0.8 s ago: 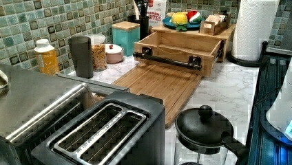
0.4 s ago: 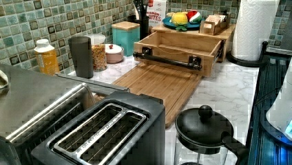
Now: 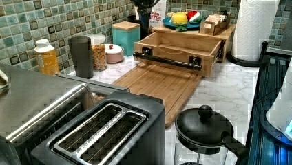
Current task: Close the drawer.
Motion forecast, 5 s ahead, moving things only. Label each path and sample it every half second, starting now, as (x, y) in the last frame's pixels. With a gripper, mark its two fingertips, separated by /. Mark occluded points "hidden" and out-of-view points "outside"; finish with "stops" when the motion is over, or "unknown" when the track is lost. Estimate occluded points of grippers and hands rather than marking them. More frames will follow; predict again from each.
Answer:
wooden drawer with black handle: (178, 52) (178, 52) (178, 52) (178, 52) (178, 52) (179, 51) (182, 47) (188, 42) (190, 40) stops
black robot gripper: (145, 27)/(146, 26) (143, 42)/(145, 40) (142, 56)/(143, 54) (148, 69)/(150, 68) (158, 75)/(160, 74) (164, 70)/(166, 69) (168, 65)/(170, 64) (177, 60)/(178, 59) (182, 56)/(183, 55) stops

